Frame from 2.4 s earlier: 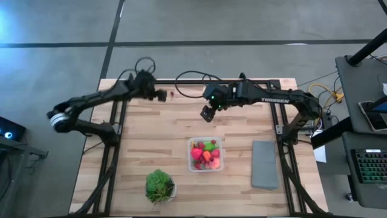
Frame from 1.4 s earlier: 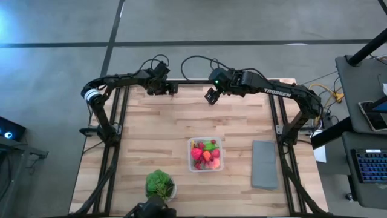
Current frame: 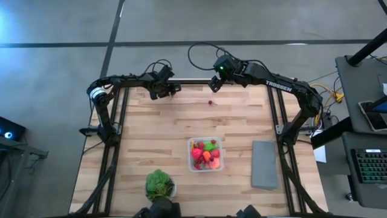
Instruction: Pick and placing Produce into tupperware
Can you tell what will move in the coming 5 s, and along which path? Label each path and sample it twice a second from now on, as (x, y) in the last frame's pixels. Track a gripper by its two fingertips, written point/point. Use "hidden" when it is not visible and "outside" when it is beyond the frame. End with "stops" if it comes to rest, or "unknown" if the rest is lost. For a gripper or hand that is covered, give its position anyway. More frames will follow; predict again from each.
dark red cherry: (172, 94) (172, 94) (172, 94) hidden hidden hidden hidden hidden hidden hidden (202, 158)
robot's left gripper: (170, 94)/(174, 93) (171, 94)/(175, 91) (173, 93)/(175, 91) (171, 97)/(173, 96) (171, 96)/(173, 94) (171, 95)/(172, 94) (176, 95)/(176, 94) (190, 120)/(191, 121) (196, 150)/(196, 152) (198, 148)/(201, 154) (183, 127)/(189, 134)
robot's right gripper: (214, 78)/(222, 72) (215, 79)/(222, 73) (218, 76)/(225, 70) (223, 71)/(231, 65) (223, 70)/(231, 64) (224, 69)/(232, 63) (225, 68)/(232, 62) (228, 80)/(236, 74) (229, 99)/(236, 93) (227, 102)/(234, 95) (215, 107)/(217, 100)

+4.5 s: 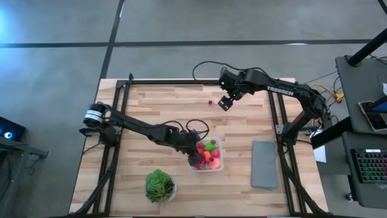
dark red cherry: (210, 102) (210, 102) (210, 102) hidden hidden hidden hidden hidden (206, 142) stops
robot's left gripper: (198, 148)/(201, 154) (183, 127)/(189, 134) (173, 114)/(180, 120) (173, 115)/(180, 121) (172, 114)/(179, 120) (172, 114)/(179, 120) (172, 114)/(180, 120) (173, 123)/(179, 130) (174, 136)/(178, 144) (180, 137)/(179, 148) (162, 127)/(158, 137)
robot's right gripper: (227, 102)/(234, 95) (215, 107)/(217, 100) (211, 105)/(213, 97) (211, 104)/(212, 97) (210, 105)/(211, 99) (210, 102)/(211, 99) (214, 108)/(214, 107) (211, 140)/(211, 137) (207, 144)/(208, 139) (218, 132)/(219, 126) (247, 140)/(245, 134)

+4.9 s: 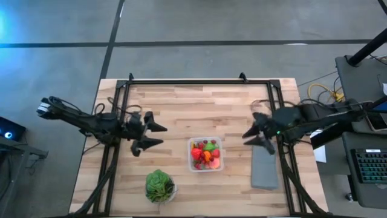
robot's left gripper: (167, 129)/(163, 139) (153, 125)/(150, 134) (152, 124)/(150, 132) (156, 128)/(156, 136) (157, 129)/(157, 138) (158, 130)/(158, 139) (158, 130)/(158, 139) (158, 130)/(158, 139) (157, 130)/(158, 139) (152, 113)/(154, 120) (148, 105)/(150, 110)
robot's right gripper: (242, 142)/(241, 137) (270, 128)/(268, 123) (265, 128)/(264, 122) (255, 131)/(254, 127) (255, 132)/(253, 129) (251, 147)/(249, 143) (249, 142)/(248, 139) (249, 142)/(248, 139) (248, 141)/(247, 138) (247, 137)/(247, 134) (247, 137)/(247, 134)

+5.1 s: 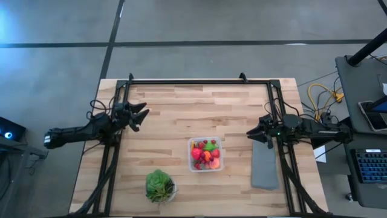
robot's left gripper: (148, 105)/(151, 111) (147, 104)/(150, 110) (148, 105)/(150, 111) (152, 130)/(149, 140) (153, 121)/(153, 131) stops
robot's right gripper: (247, 137)/(247, 134) (247, 137)/(246, 134) (247, 137)/(246, 134) (247, 137)/(246, 134) (247, 137)/(246, 134) (247, 137)/(246, 134) (247, 137)/(246, 134) (246, 135)/(246, 132) (248, 129)/(247, 124) (248, 131)/(247, 127) (246, 136)/(245, 132)

